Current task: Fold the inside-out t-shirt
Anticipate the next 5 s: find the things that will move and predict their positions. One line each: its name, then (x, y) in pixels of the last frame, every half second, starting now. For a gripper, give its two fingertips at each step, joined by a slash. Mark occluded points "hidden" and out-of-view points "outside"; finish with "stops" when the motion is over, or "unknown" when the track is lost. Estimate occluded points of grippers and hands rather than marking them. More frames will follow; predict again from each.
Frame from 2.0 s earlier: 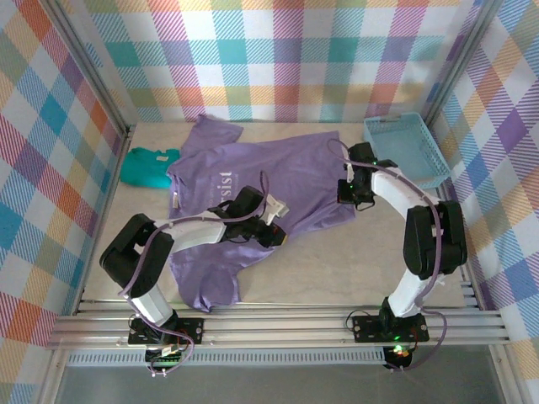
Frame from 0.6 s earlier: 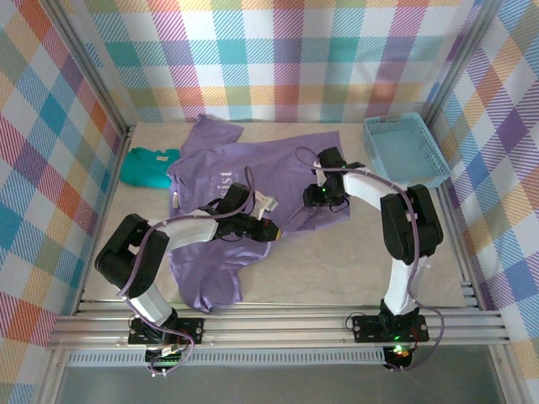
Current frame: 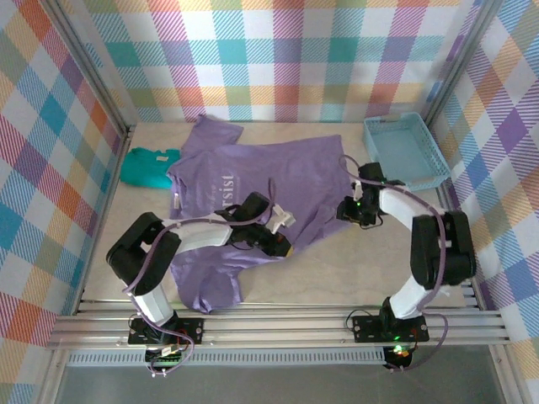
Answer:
purple t-shirt: (249, 204) (253, 210) (253, 210) (254, 207) (255, 204) (259, 192) (259, 192) (259, 193) (264, 182) (268, 171) (276, 169)
robot's left gripper: (291, 252)/(291, 252) (293, 261)/(293, 261) (293, 262)/(293, 262) (288, 239)/(294, 243) (236, 219)/(247, 216) (243, 198)/(255, 194) (233, 273)/(248, 272) (244, 282)/(253, 281) (218, 204)/(218, 204) (65, 98)/(66, 98) (132, 76)/(133, 76)
robot's right gripper: (339, 217)/(350, 220) (334, 219)/(346, 225) (334, 220)/(337, 222) (355, 190)/(355, 190) (361, 174)/(362, 174) (374, 163)/(374, 163) (370, 174)/(370, 174) (369, 176)/(369, 176) (383, 158)/(383, 159) (461, 118)/(462, 118) (426, 98)/(427, 98)

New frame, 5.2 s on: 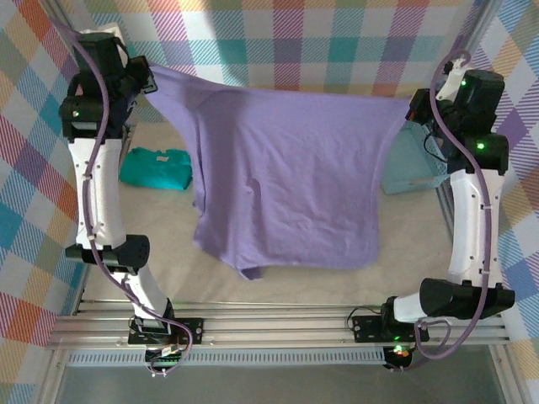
purple t-shirt: (280, 170) (244, 128) (257, 182) (268, 199) (271, 195) (270, 195) (271, 196) (275, 197) (285, 198) stops
robot's left gripper: (135, 67)/(135, 67) (61, 81)/(61, 81) (20, 77)/(21, 77) (159, 83)/(159, 83) (194, 109)/(205, 105) (194, 161)/(206, 153) (206, 191)/(217, 183) (206, 197)/(217, 189) (200, 210)/(213, 203) (211, 275)/(225, 272) (222, 296)/(234, 295)
robot's right gripper: (419, 95)/(420, 95) (458, 103)/(459, 103) (492, 113)/(493, 113) (403, 97)/(404, 97) (341, 110)/(350, 111) (323, 187)/(334, 188) (322, 183)/(331, 186) (340, 185)/(347, 187) (345, 189)/(356, 193) (357, 220)/(369, 225) (355, 222)/(366, 227)

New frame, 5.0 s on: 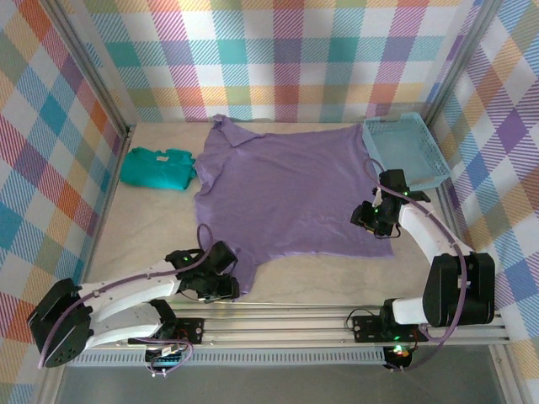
purple t-shirt: (285, 198) (285, 198) (285, 198) (285, 196) (285, 192) (284, 187) (284, 181) stops
robot's left gripper: (223, 296)/(234, 295) (230, 293)/(230, 293) (220, 287)/(220, 287) (220, 286)/(220, 286) (204, 257)/(205, 257) (195, 231)/(196, 231) (193, 204)/(193, 204) (196, 181)/(196, 181) (193, 170)/(200, 165) (207, 206)/(216, 199) (209, 221)/(218, 215)
robot's right gripper: (355, 222)/(366, 227) (366, 224)/(378, 231) (383, 243)/(396, 252) (385, 251)/(391, 254) (388, 245)/(390, 246) (386, 222)/(389, 224) (380, 201)/(383, 203) (378, 189)/(381, 191) (369, 174)/(377, 177) (349, 192)/(358, 194) (358, 206)/(366, 206)

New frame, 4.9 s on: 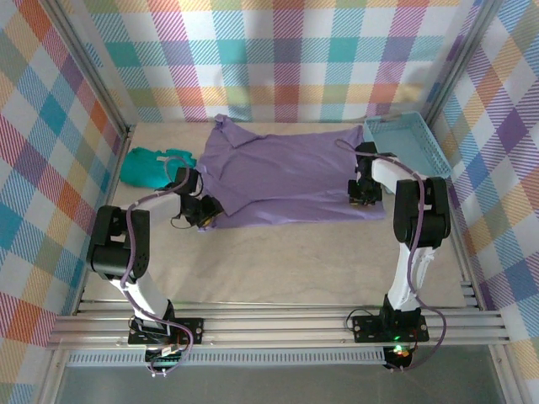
purple t-shirt: (286, 177) (285, 188) (285, 199) (285, 199) (285, 199) (285, 199) (285, 199) (286, 216) (287, 223) stops
robot's left gripper: (211, 219)/(219, 212) (201, 242)/(211, 235) (198, 238)/(205, 231) (198, 241)/(204, 235) (198, 241)/(204, 235) (196, 241)/(204, 234) (210, 223)/(220, 215) (207, 251)/(218, 243) (203, 214)/(215, 206) (208, 207)/(220, 200) (209, 205)/(222, 198)
robot's right gripper: (356, 203)/(364, 203) (363, 226)/(372, 226) (238, 233)/(245, 221) (227, 238)/(230, 228) (237, 214)/(238, 214) (269, 190)/(278, 189) (344, 219)/(354, 222) (350, 247)/(361, 251) (348, 191)/(364, 194) (358, 174)/(375, 174) (360, 170)/(376, 170)

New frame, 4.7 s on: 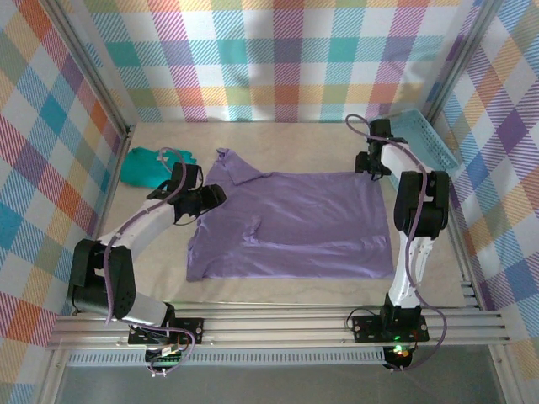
purple t-shirt: (287, 223) (287, 223) (287, 223) (287, 223) (287, 223) (287, 223) (288, 227) (289, 231) (288, 237) stops
robot's left gripper: (209, 204)/(221, 197) (210, 202)/(223, 196) (212, 194)/(224, 187) (212, 166)/(223, 160) (215, 154)/(223, 150) (215, 150)/(217, 149) (214, 151)/(214, 151) (202, 168)/(202, 168) (198, 199)/(198, 199) (196, 220)/(197, 220) (200, 231)/(200, 231)
robot's right gripper: (361, 168)/(379, 169) (360, 169)/(375, 170) (365, 168)/(371, 169) (369, 168)/(369, 168) (368, 168)/(369, 168) (368, 168)/(369, 168) (370, 165)/(371, 165) (381, 177)/(382, 177) (388, 203)/(389, 203) (385, 218)/(387, 218) (319, 211)/(334, 207)

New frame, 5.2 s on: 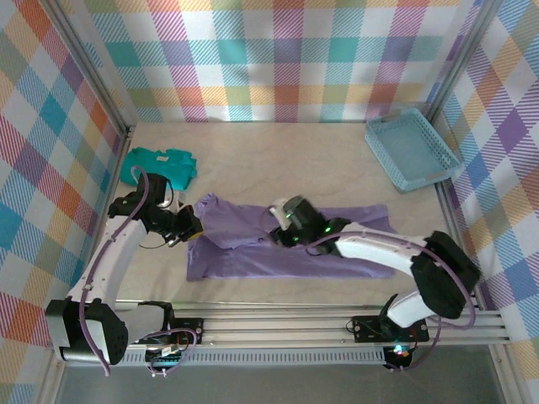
purple t-shirt: (288, 241) (288, 241) (288, 241) (288, 241) (288, 241) (288, 241) (287, 240) (286, 240) (285, 240) (207, 229) (205, 226)
robot's left gripper: (201, 231)/(201, 231) (201, 231)/(202, 231) (201, 231)/(201, 231) (200, 240)/(200, 240) (183, 248)/(196, 238) (193, 219)/(216, 207) (194, 233)/(220, 223) (211, 231)/(217, 229) (207, 223)/(207, 223) (132, 191)/(132, 191) (201, 201)/(202, 201)
robot's right gripper: (271, 235)/(284, 224) (218, 247)/(239, 224) (235, 229)/(252, 215) (253, 239)/(258, 233) (253, 275)/(261, 259) (256, 244)/(268, 236) (260, 249)/(273, 241) (263, 247)/(276, 240) (274, 235)/(288, 228) (293, 222)/(309, 216) (306, 223)/(322, 217)

